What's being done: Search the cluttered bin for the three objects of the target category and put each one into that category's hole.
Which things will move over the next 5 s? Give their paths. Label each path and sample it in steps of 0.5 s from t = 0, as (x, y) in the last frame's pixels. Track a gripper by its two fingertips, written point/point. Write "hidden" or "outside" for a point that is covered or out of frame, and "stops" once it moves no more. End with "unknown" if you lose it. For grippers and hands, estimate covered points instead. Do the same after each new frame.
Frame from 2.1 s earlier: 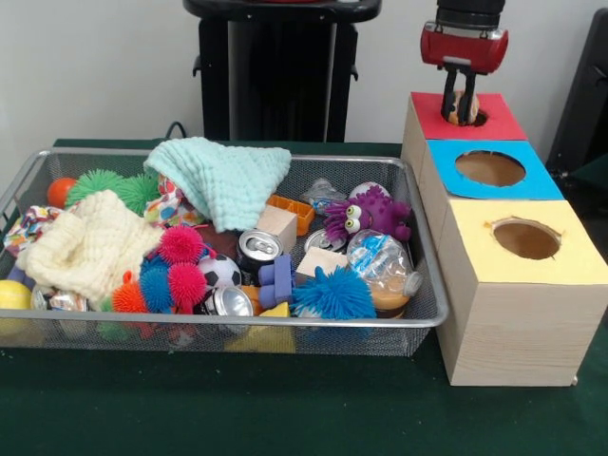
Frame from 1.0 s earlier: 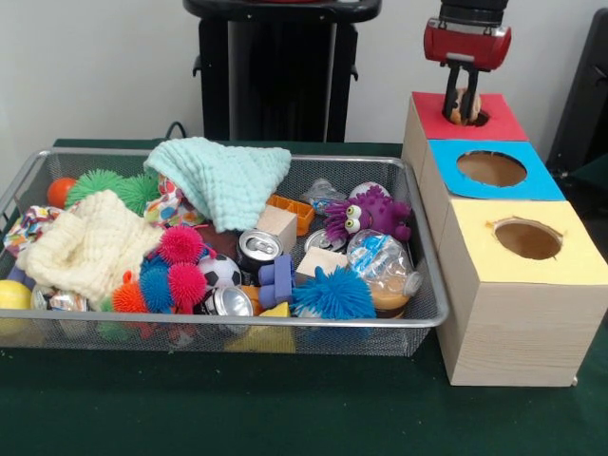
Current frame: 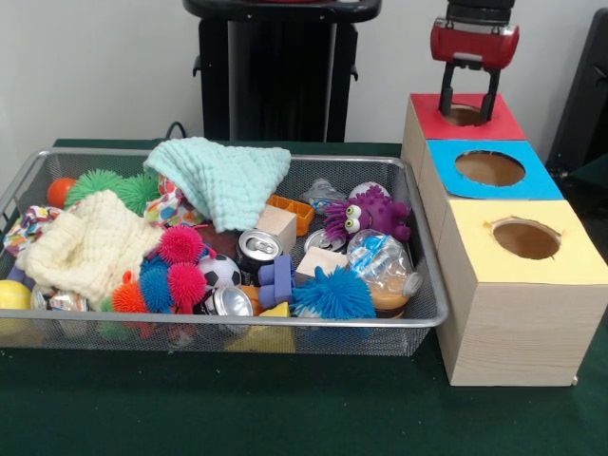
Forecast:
gripper: (473, 116)/(444, 112) (465, 94)/(437, 88) (442, 61)/(413, 53) (393, 76)/(365, 67) (349, 98)/(321, 89) (332, 108)/(304, 98) (330, 113)/(302, 104) (332, 117)/(303, 109) (326, 120)/(297, 112) stops

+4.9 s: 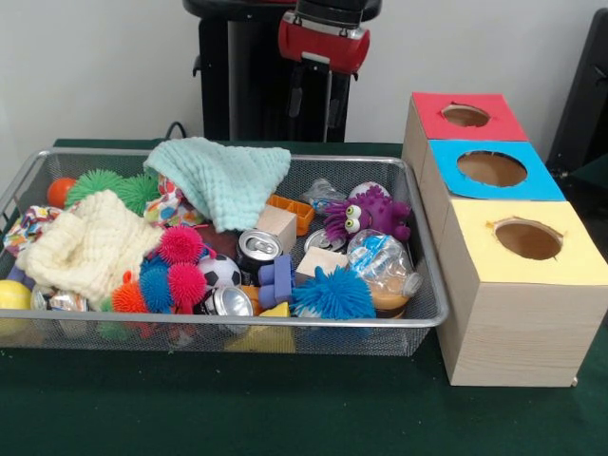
gripper: (322, 122)/(293, 114) (334, 121)/(304, 114) (345, 121)/(315, 114) (339, 121)/(309, 114) (327, 121)/(297, 113) (327, 121)/(297, 113) (327, 121)/(297, 113) (327, 121)/(297, 113) (315, 126)/(286, 118) (261, 142)/(232, 134) (219, 159)/(190, 151)

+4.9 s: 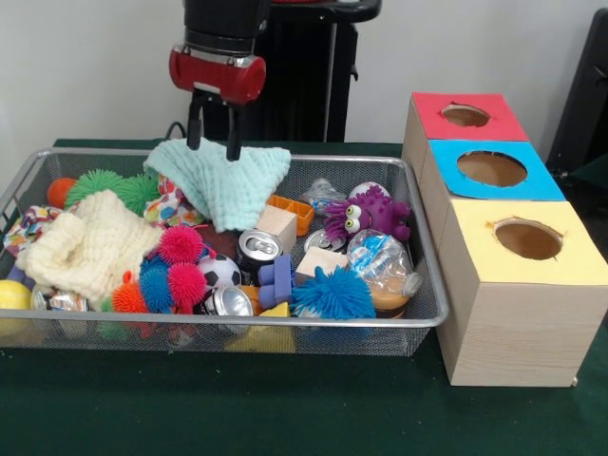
mint green cloth: (220, 178) (220, 178) (220, 181) (220, 181) (219, 180) (219, 179) (222, 174) (226, 171) (242, 168) (263, 163) (297, 156)
colorful polka-dot cloth: (181, 198) (181, 198) (181, 201) (179, 201) (176, 201) (175, 199) (179, 195) (182, 193) (200, 190) (220, 190) (246, 197)
gripper: (224, 155)/(195, 147) (208, 186)/(177, 178) (223, 217)/(192, 211) (238, 230)/(208, 225) (224, 227)/(194, 222) (201, 219)/(201, 219) (206, 206)/(206, 206) (222, 195)/(222, 195) (261, 186)/(261, 186) (282, 163)/(282, 163) (324, 146)/(324, 146)

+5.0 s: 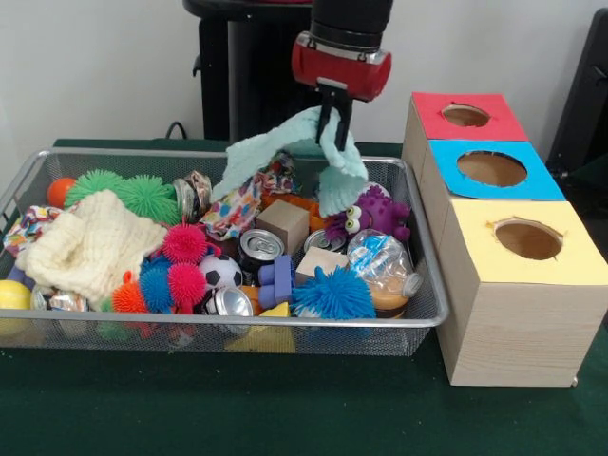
mint green cloth: (297, 156) (333, 155) (371, 159) (351, 195) stops
colorful polka-dot cloth: (246, 197) (249, 206) (258, 199) (240, 201) stops
gripper: (325, 146)/(324, 146) (374, 144)/(374, 144) (417, 147)/(417, 147) (415, 159)/(382, 150) (374, 160)/(342, 150) (288, 147)/(257, 135) (204, 157)/(175, 144) (194, 182)/(164, 171) (201, 200)/(171, 190) (172, 208)/(142, 199) (162, 214)/(133, 206)

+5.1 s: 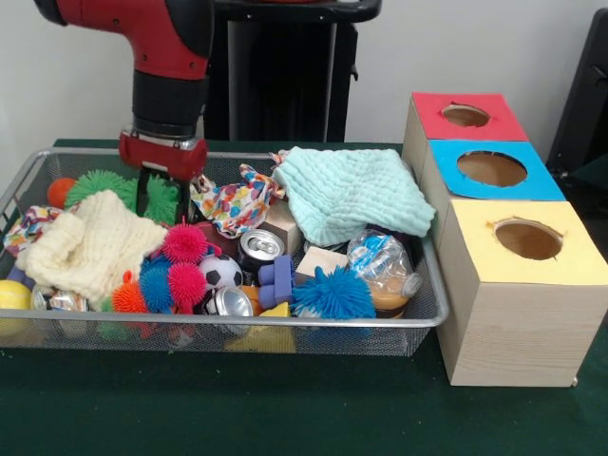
cream cloth: (89, 249) (87, 250) (87, 250) (85, 250) (83, 252) (76, 252) (72, 253) (70, 253) (67, 253) (66, 253) (62, 254)
colorful polka-dot cloth: (34, 230) (33, 230) (33, 230) (32, 230) (32, 230) (32, 228) (32, 227) (31, 225) (27, 224) (23, 225) (18, 232)
gripper: (174, 228)/(145, 222) (161, 244)/(131, 238) (153, 240)/(123, 233) (140, 232)/(111, 224) (132, 232)/(103, 223) (125, 232)/(94, 222) (119, 232)/(88, 220) (107, 226)/(77, 212) (91, 220)/(61, 204) (76, 214)/(45, 196) (64, 208)/(33, 189)

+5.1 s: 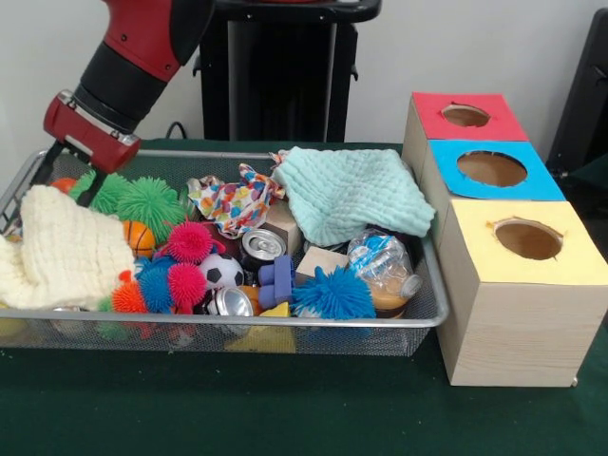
cream cloth: (62, 254) (58, 255) (56, 256) (55, 257) (51, 258) (50, 259) (50, 263) (50, 263) (50, 265) (50, 268) (49, 275)
colorful polka-dot cloth: (17, 233) hidden hidden hidden hidden hidden hidden hidden hidden hidden (52, 222)
gripper: (64, 208)/(33, 189) (51, 201)/(21, 180) (48, 201)/(18, 180) (55, 212)/(24, 192) (39, 206)/(37, 204) (38, 205)/(38, 205) (49, 213)/(17, 191) (48, 206)/(15, 184) (46, 204)/(12, 181) (45, 213)/(9, 190) (52, 251)/(12, 233)

